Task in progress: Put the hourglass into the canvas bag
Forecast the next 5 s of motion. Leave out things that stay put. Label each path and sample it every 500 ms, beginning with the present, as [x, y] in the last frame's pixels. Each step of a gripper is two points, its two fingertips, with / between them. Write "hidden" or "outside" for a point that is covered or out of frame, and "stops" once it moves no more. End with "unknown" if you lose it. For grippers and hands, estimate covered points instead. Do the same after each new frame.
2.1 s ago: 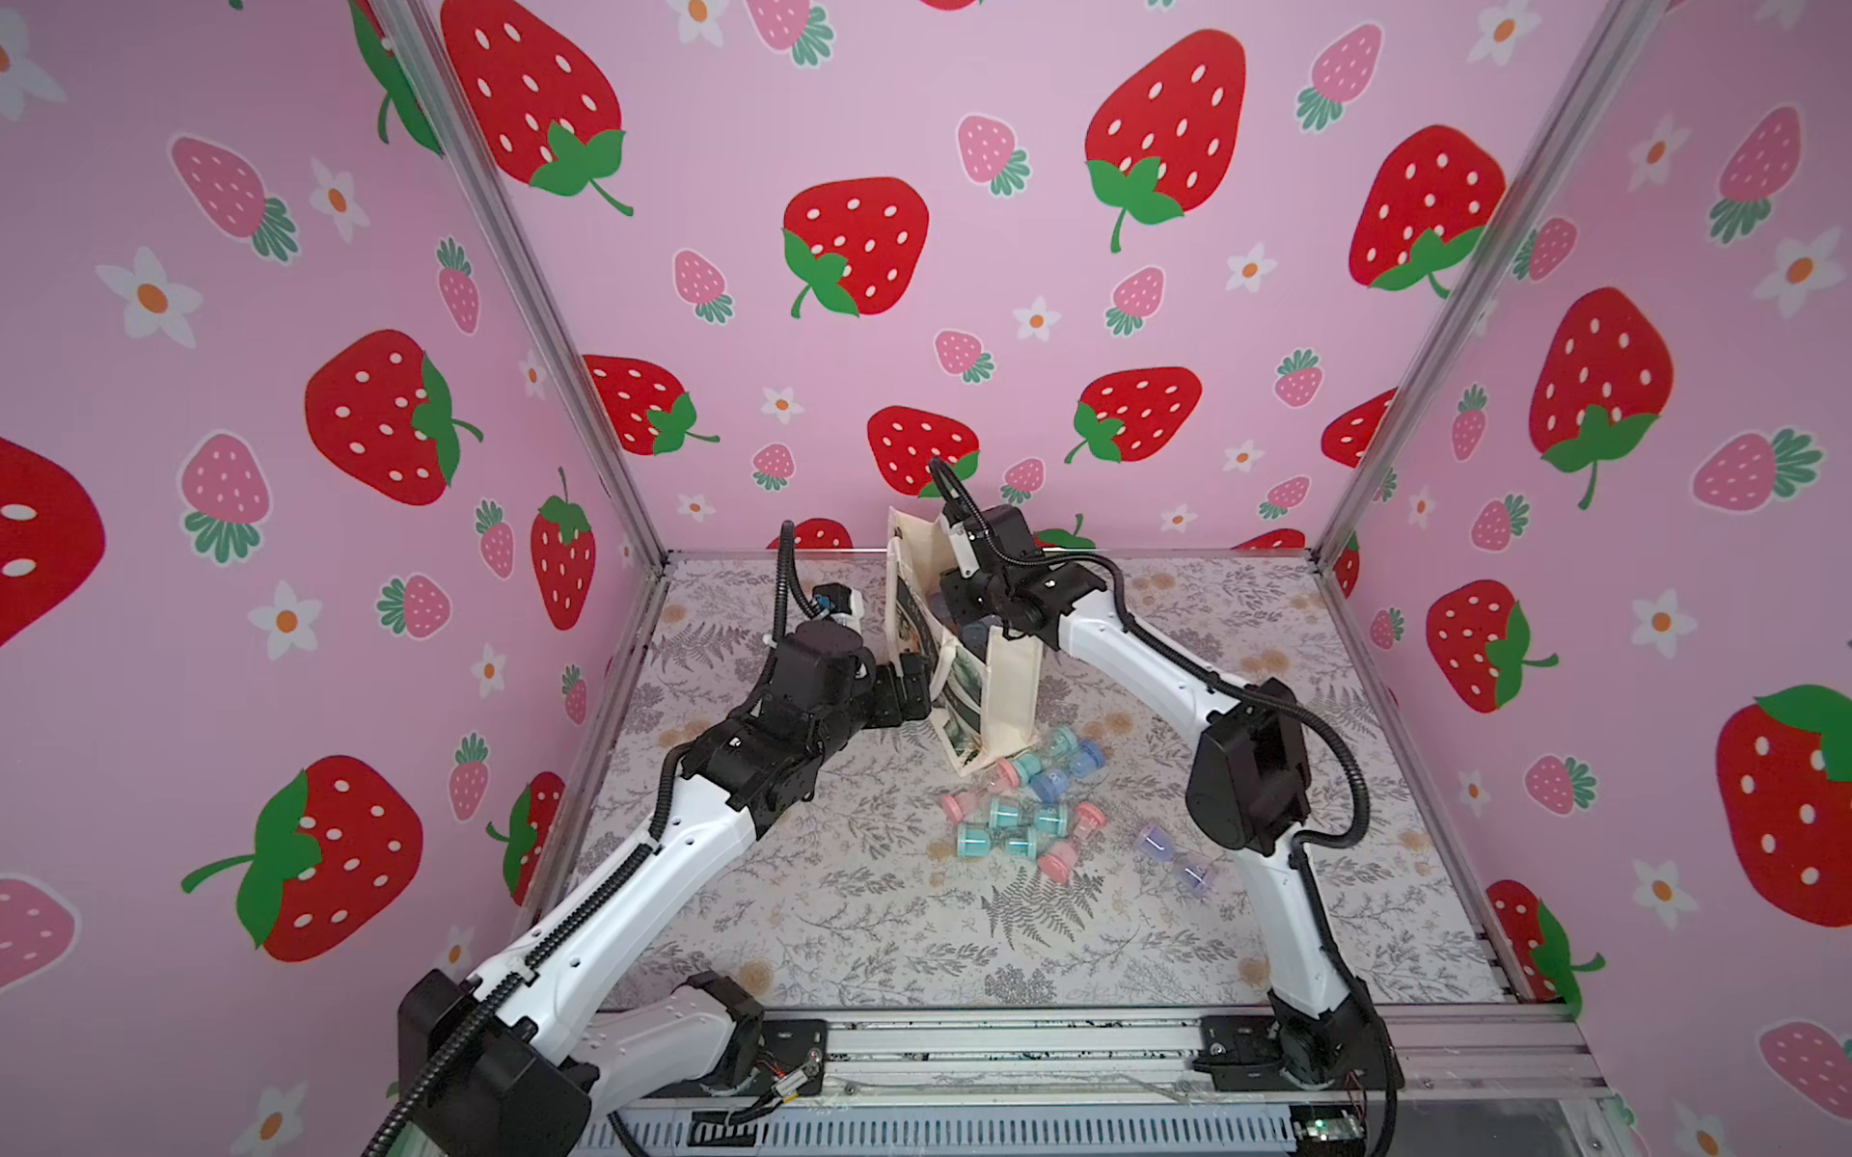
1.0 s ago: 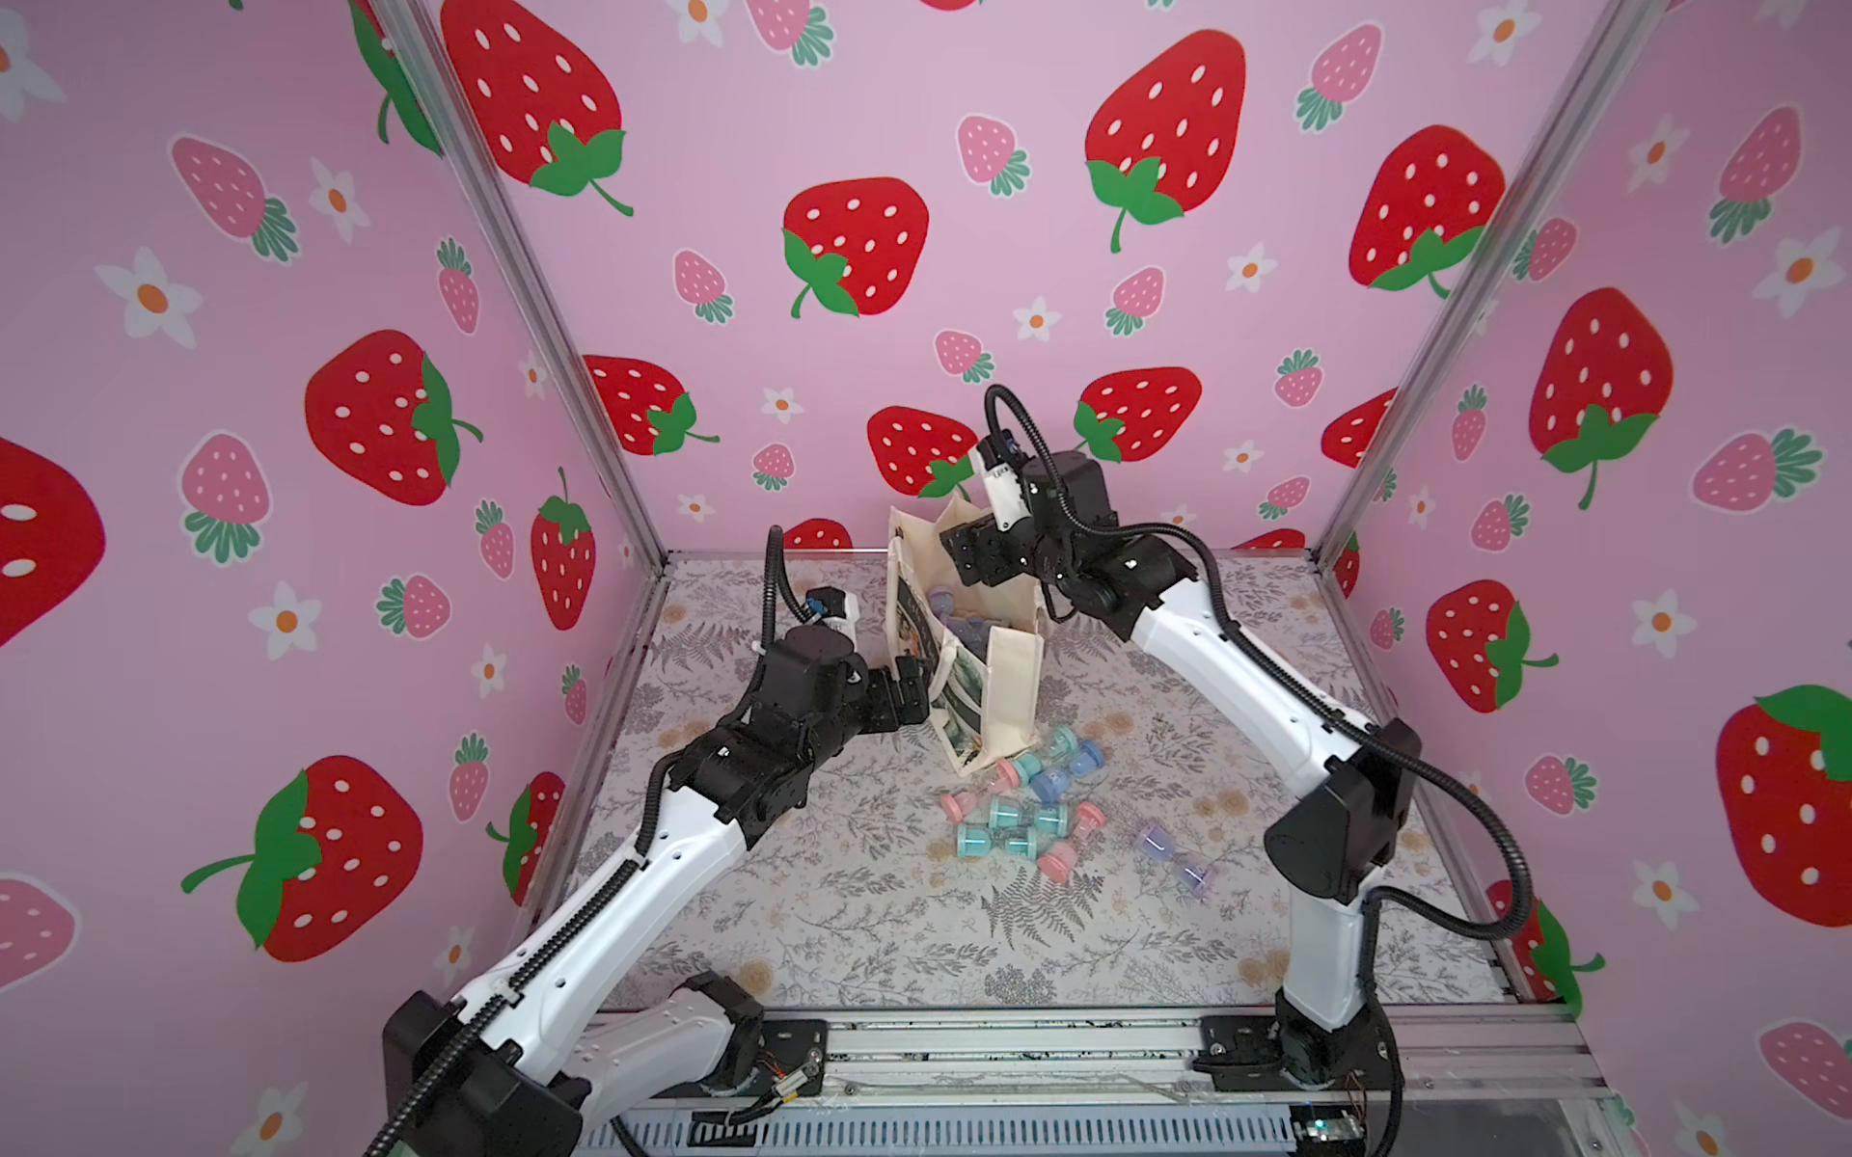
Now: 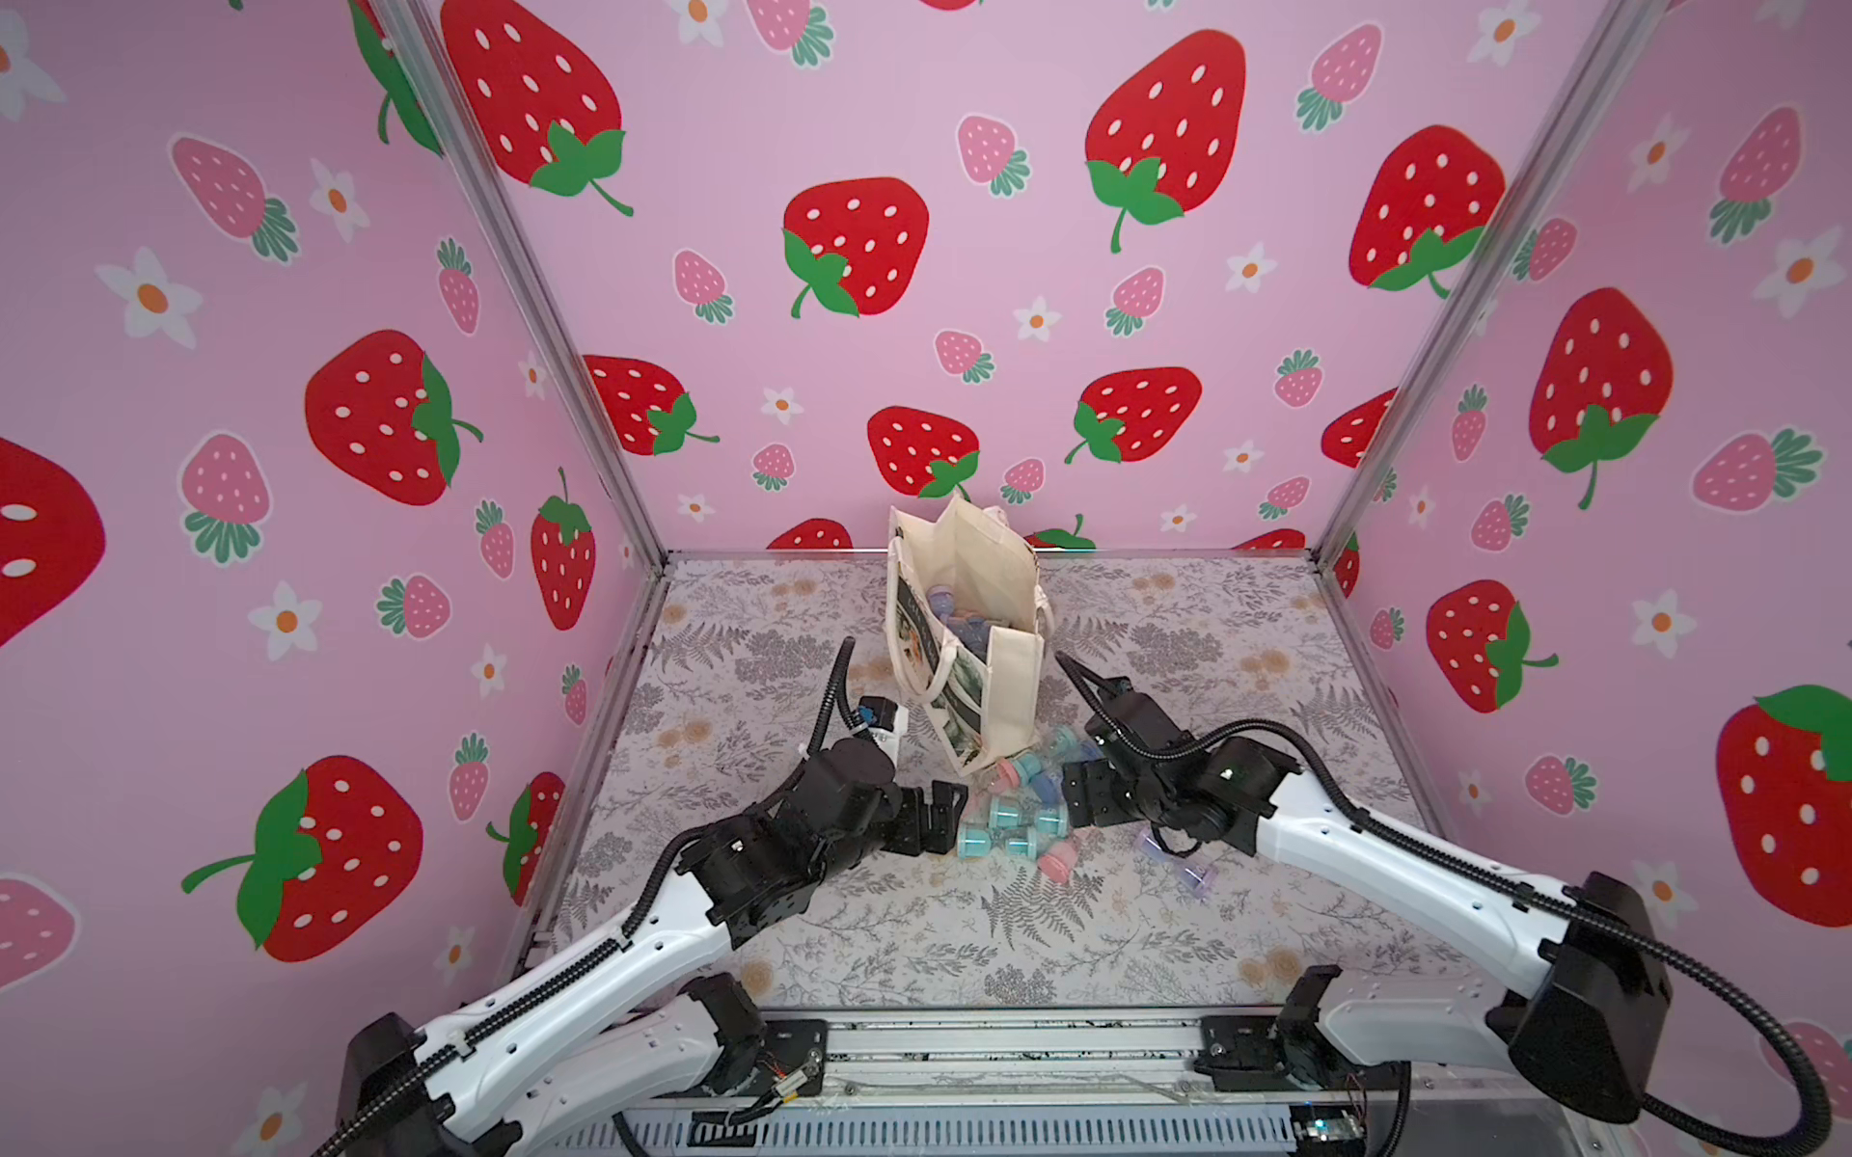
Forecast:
pink hourglass: [1074, 839] [1074, 839] [1074, 839] [1074, 839] hidden hidden hidden hidden hidden [1038, 577] [983, 550]
robot's left gripper: [893, 783]/[965, 793] [897, 803]/[969, 815] [894, 803]/[966, 815] [893, 806]/[966, 817] [892, 807]/[965, 819] [890, 806]/[964, 817] [890, 804]/[963, 816] [886, 783]/[961, 796] [879, 738]/[956, 746] [861, 706]/[937, 705] [854, 698]/[929, 691]
robot's right gripper: [1065, 787]/[1135, 777] [1053, 834]/[1120, 833] [1053, 853]/[1115, 853] [1090, 894]/[1148, 890] [1103, 913]/[1151, 911] [1109, 912]/[1143, 911] [1116, 890]/[1149, 890] [1121, 825]/[1154, 823] [1100, 719]/[1132, 715] [1027, 621]/[1058, 613] [974, 594]/[1002, 586]

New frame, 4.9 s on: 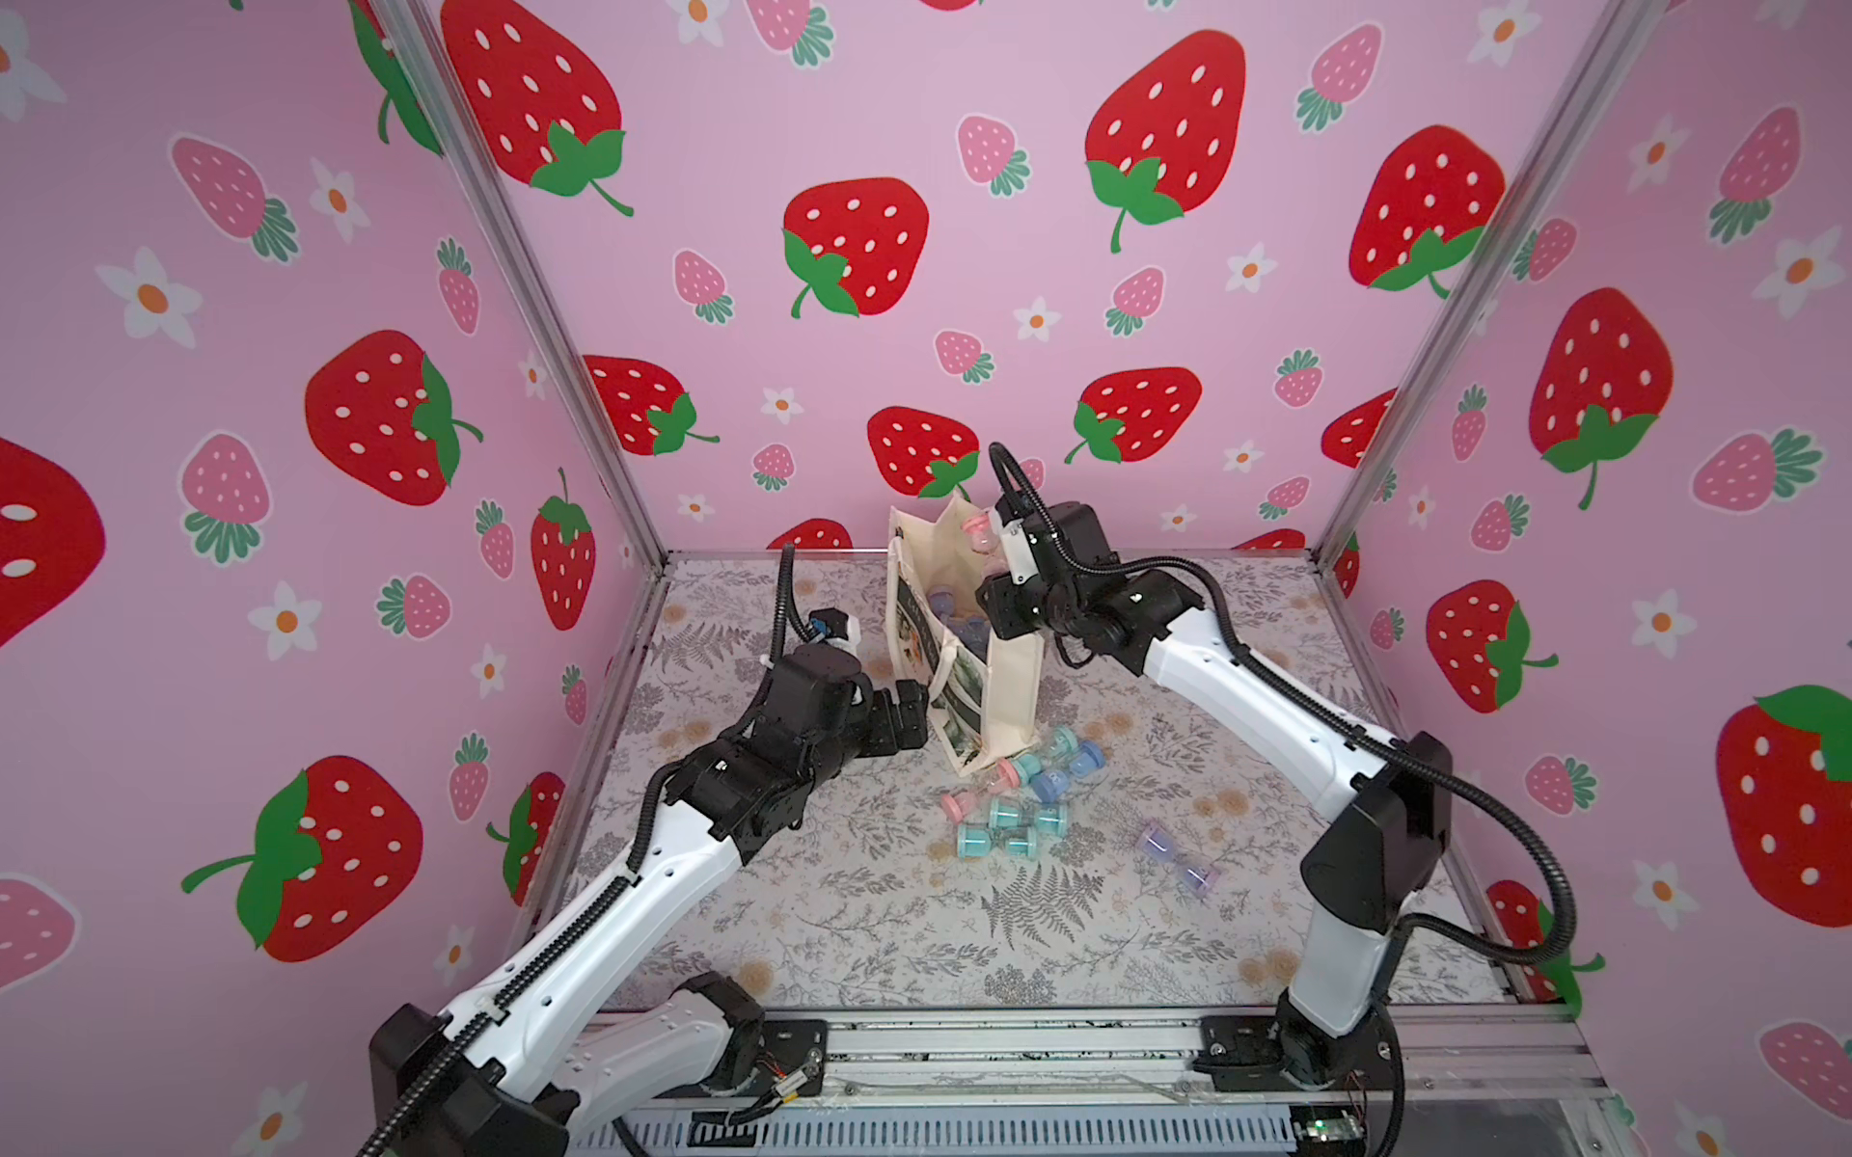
pink hourglass: [990, 550] [955, 552] [942, 565] [937, 570] hidden [949, 613] stops
robot's left gripper: [852, 700]/[927, 693] [861, 689]/[935, 683] [856, 687]/[930, 681] [850, 690]/[924, 683] [847, 684]/[921, 677] [850, 686]/[922, 677] [882, 715]/[953, 714] [922, 780]/[994, 795] [939, 802]/[1010, 820] stops
robot's right gripper: [981, 593]/[1009, 585] [950, 591]/[976, 582] [938, 606]/[963, 597] [932, 607]/[961, 597] [927, 603]/[957, 592] [933, 555]/[980, 539] [1032, 635]/[1092, 611] [1125, 782]/[1190, 762] [1132, 853]/[1190, 837] [1138, 842]/[1188, 830] [1134, 839]/[1176, 829]

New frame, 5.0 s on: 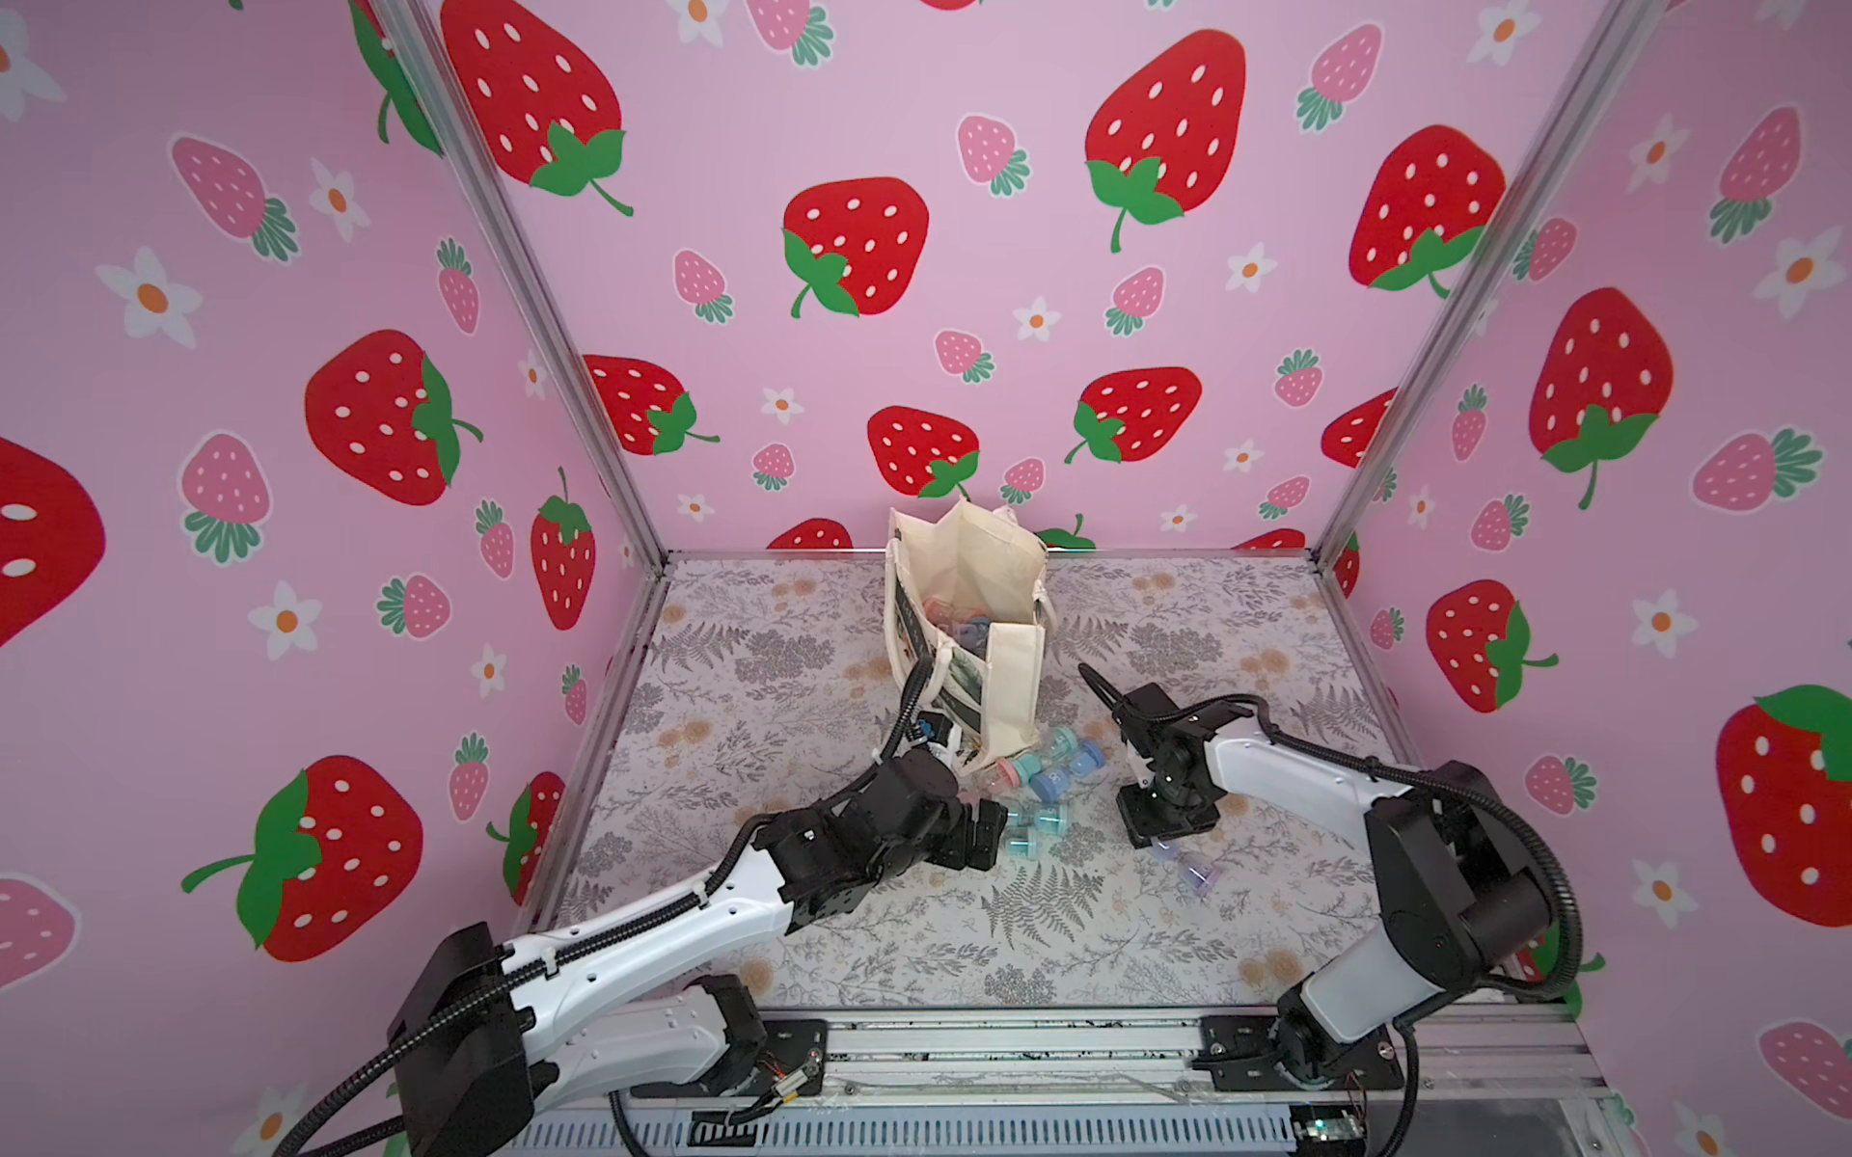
purple hourglass: [1175, 859] [1175, 862] [1172, 874] [1154, 815] [1112, 707] [1042, 593] [989, 591] [969, 616] hidden [972, 636] [972, 636]
robot's left gripper: [933, 799]/[1005, 815] [931, 797]/[1003, 813] [929, 794]/[1001, 809] [902, 778]/[976, 789] [872, 740]/[948, 745] [859, 710]/[934, 711] [857, 694]/[930, 692] stops
robot's right gripper: [1134, 839]/[1176, 829] [1138, 851]/[1173, 843] [1140, 844]/[1168, 837] [1128, 783]/[1155, 778] [1094, 655]/[1123, 652] [1026, 549]/[1054, 546] [960, 547]/[986, 542] [932, 582]/[955, 576] [921, 598]/[953, 588] [918, 567]/[966, 551] [948, 584]/[1003, 557]

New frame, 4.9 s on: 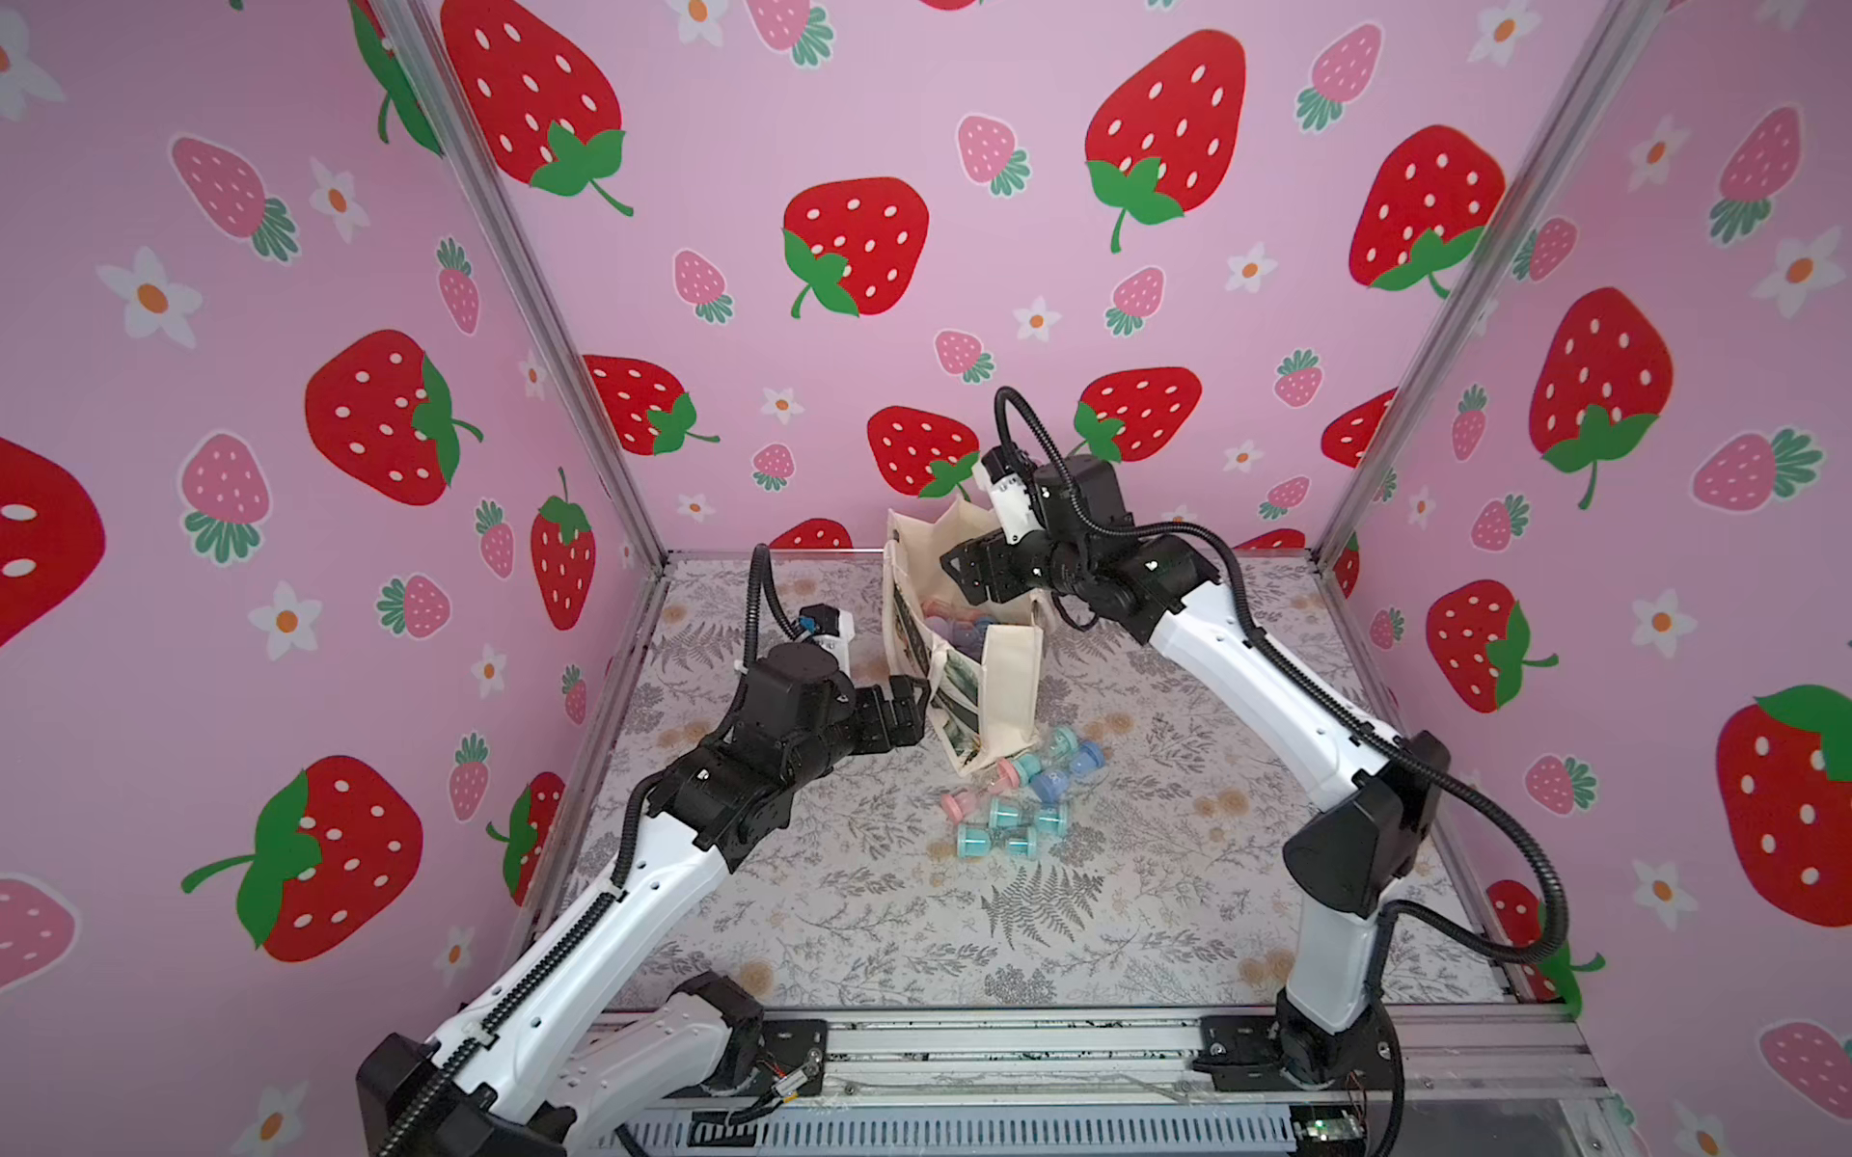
teal hourglass: [995, 842] [995, 842] [995, 842] [995, 842] [995, 842] [995, 856] [992, 862] [990, 857] [988, 841] [981, 789] [981, 670]
robot's left gripper: [856, 694]/[928, 687] [864, 735]/[934, 730] [851, 778]/[921, 770] [833, 807]/[903, 794] [836, 810]/[906, 797] [835, 809]/[905, 796] [833, 809]/[904, 796] [832, 808]/[903, 795] [830, 805]/[900, 792] [819, 772]/[894, 765] [806, 724]/[887, 721]
robot's right gripper: [941, 562]/[996, 537] [981, 668]/[1036, 629] [987, 780]/[1033, 732] [997, 861]/[1034, 812] [995, 874]/[1028, 826] [997, 892]/[1023, 851] [1005, 893]/[1027, 859] [1007, 890]/[1026, 862] [1003, 878]/[1020, 852] [988, 833]/[1008, 807] [977, 728]/[1003, 704]

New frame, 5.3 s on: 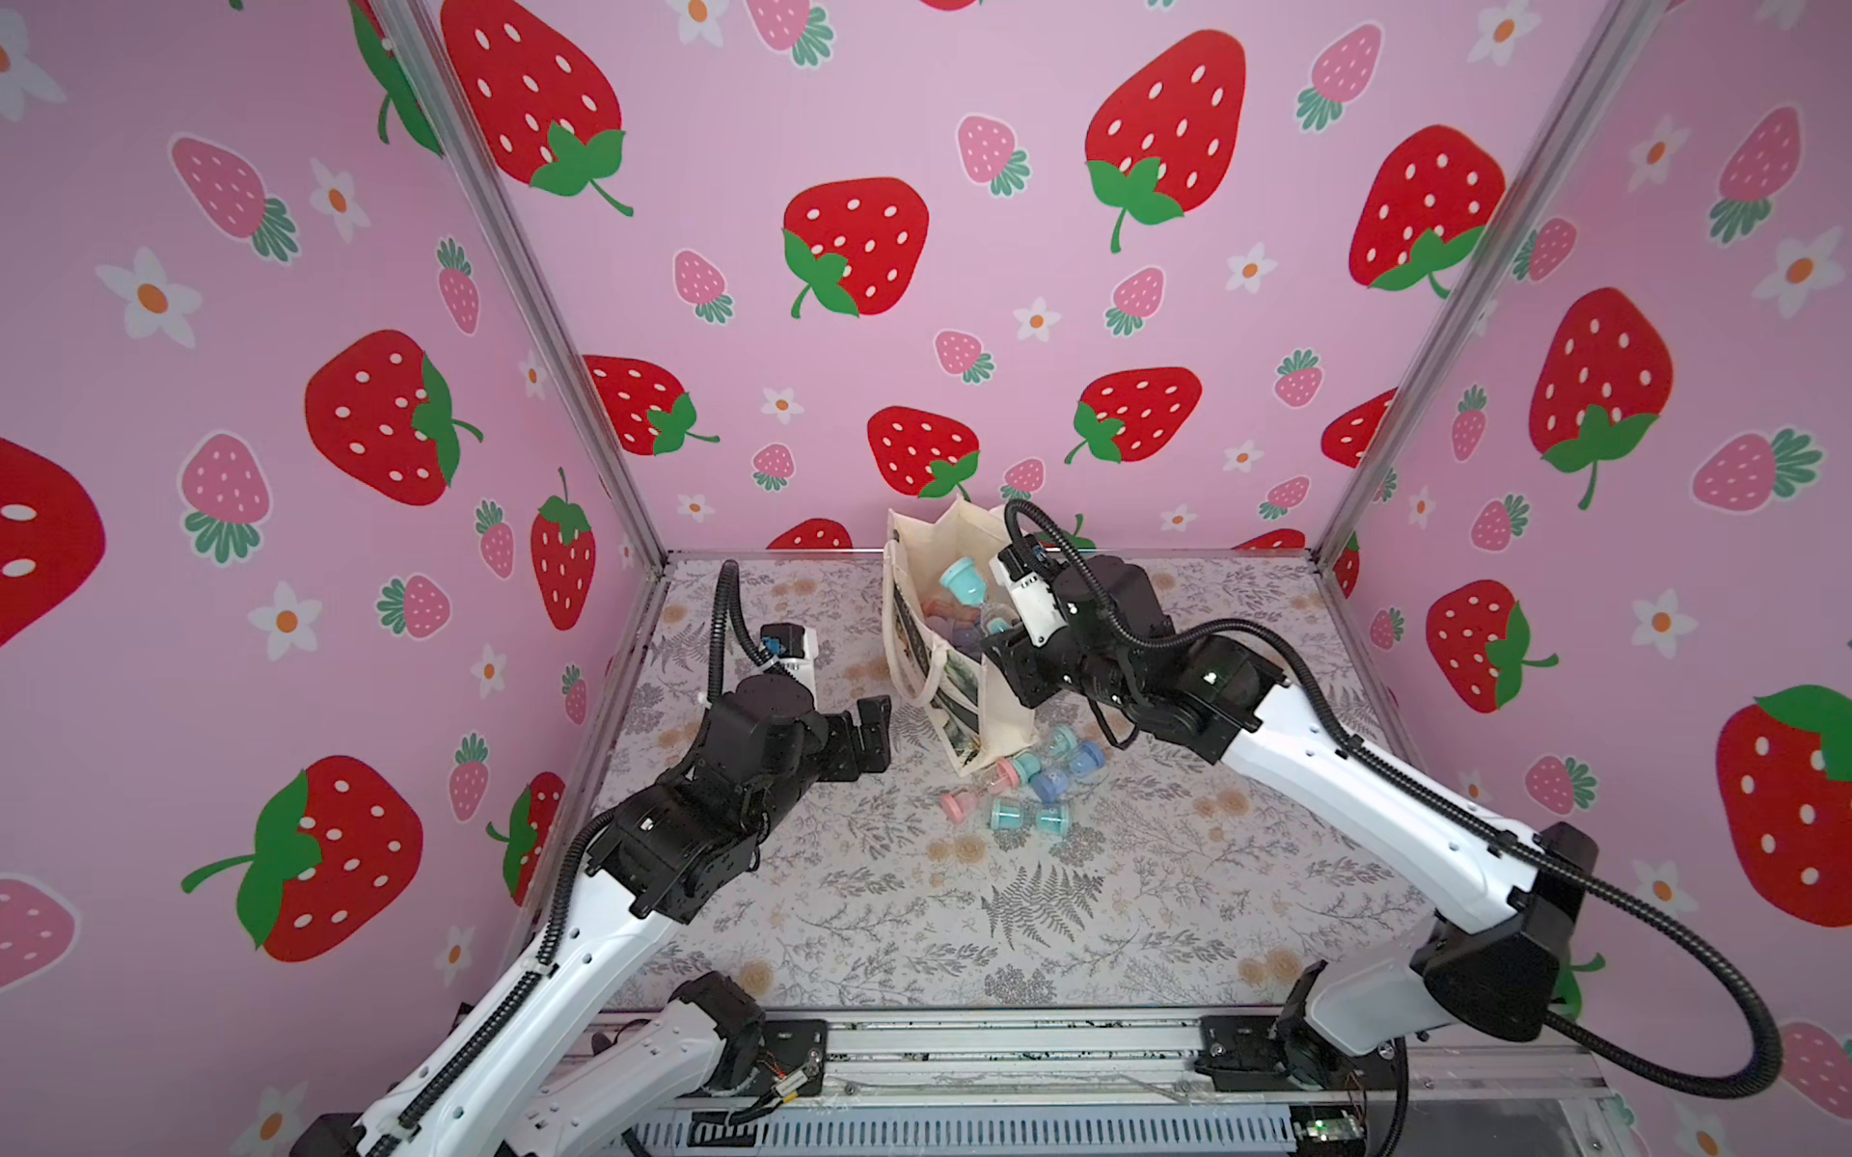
teal hourglass: [981, 599] [969, 552] [954, 557] [938, 562] [932, 564] hidden hidden hidden [946, 616] stops
robot's left gripper: [806, 705]/[888, 703] [825, 686]/[905, 685] [827, 670]/[903, 662] [829, 671]/[903, 661] [831, 674]/[904, 663] [829, 674]/[901, 662] [827, 673]/[900, 662] [833, 675]/[904, 662] [856, 726]/[924, 717] [876, 779]/[947, 777] [874, 794]/[944, 789]
robot's right gripper: [986, 642]/[1016, 625] [970, 591]/[998, 578] [949, 600]/[975, 586] [937, 591]/[962, 577] [930, 603]/[954, 588] [925, 621]/[949, 605] [920, 622]/[951, 602] [932, 576]/[979, 548] [1003, 667]/[1056, 631] [1036, 796]/[1082, 761] [1025, 819]/[1066, 787]

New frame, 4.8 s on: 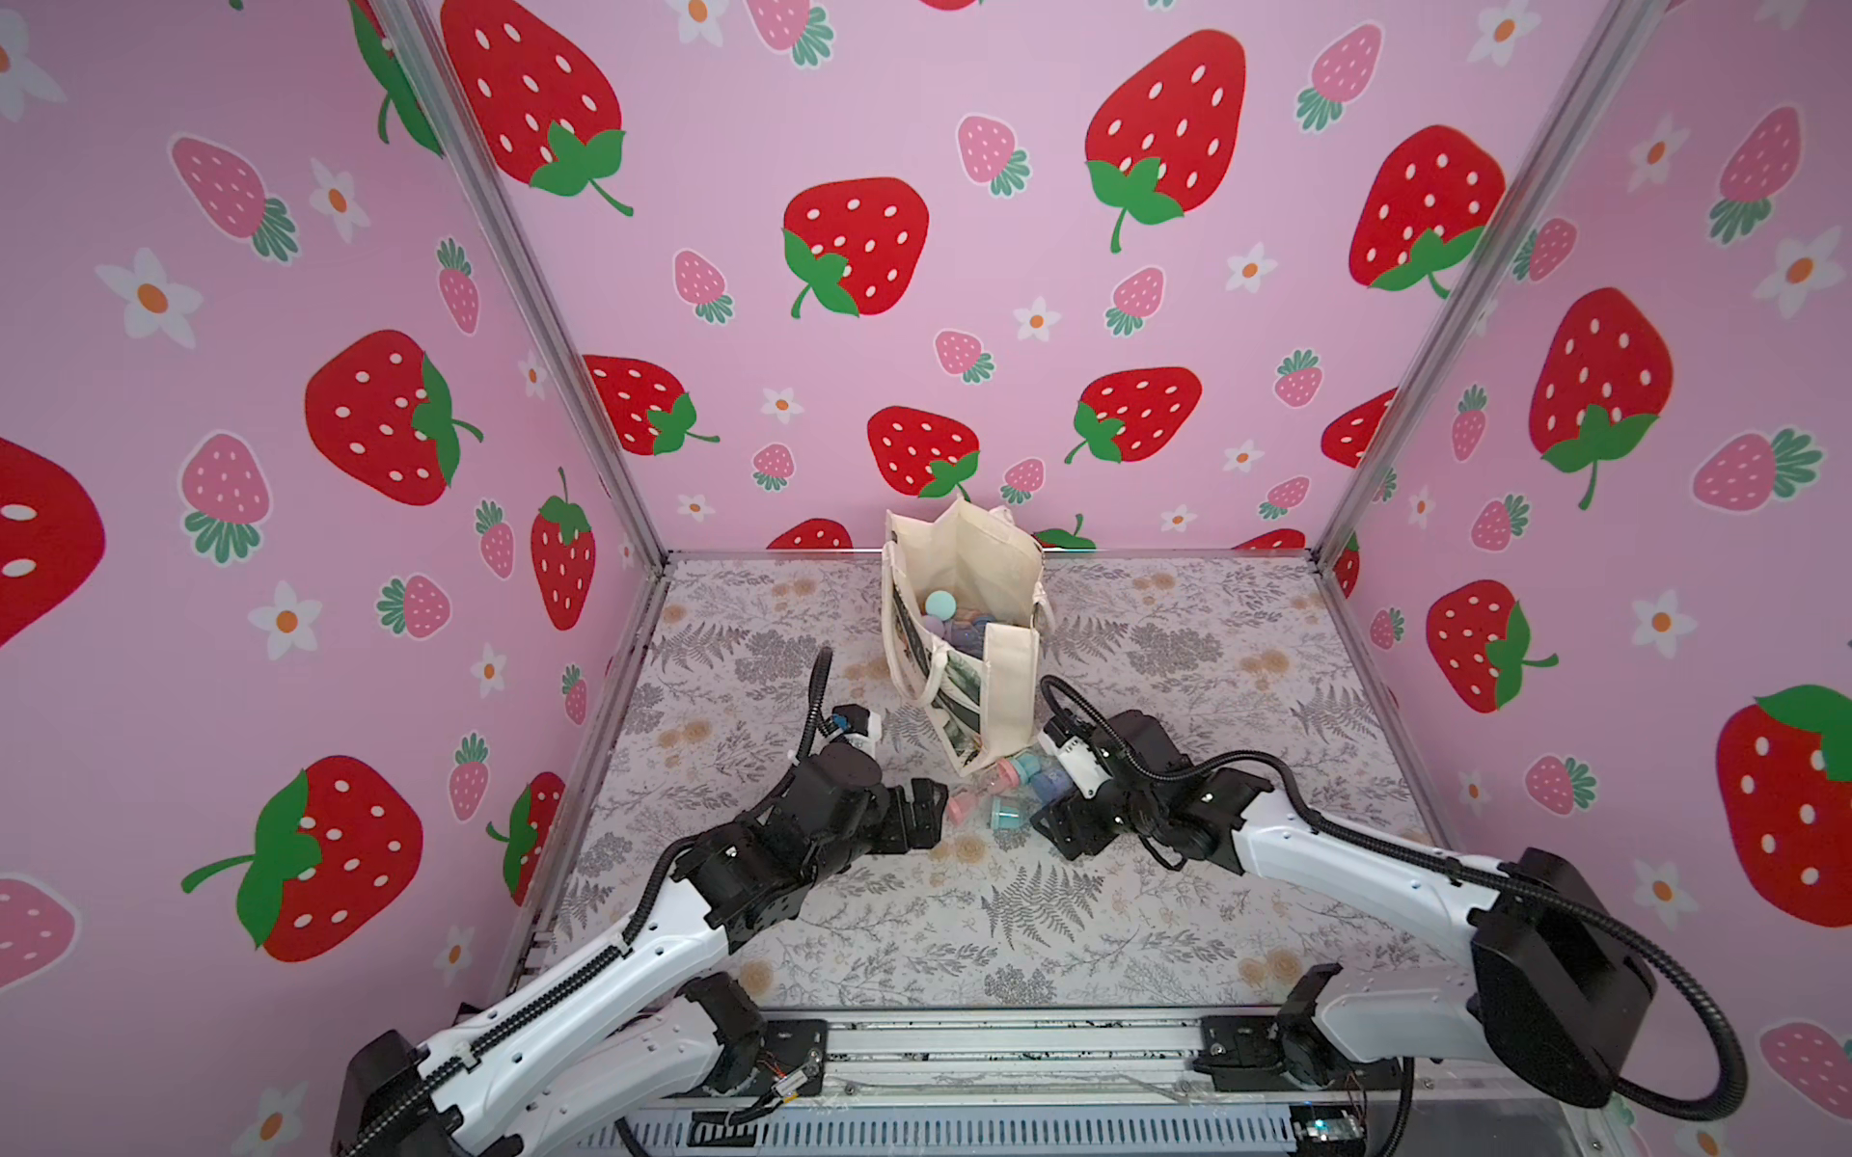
teal hourglass: [1027, 819] [1027, 819] [1022, 836] [1022, 839] [1024, 839] [1026, 815] [1024, 751] [1015, 650] [980, 561] [952, 559] [944, 591]
robot's left gripper: [875, 795]/[945, 792] [868, 800]/[939, 794] [868, 802]/[939, 795] [868, 802]/[939, 795] [868, 802]/[939, 795] [866, 798]/[938, 792] [854, 763]/[930, 762] [837, 707]/[917, 708] [828, 692]/[906, 690] [830, 676]/[905, 670] [829, 672]/[902, 664]
robot's right gripper: [1034, 822]/[1075, 789] [1018, 825]/[1057, 793] [1015, 867]/[1046, 837] [1021, 872]/[1051, 844] [1032, 874]/[1056, 852] [1039, 864]/[1062, 844] [1034, 798]/[1059, 778] [1022, 680]/[1052, 665] [975, 594]/[1004, 584] [951, 583]/[977, 573] [944, 617]/[967, 604]

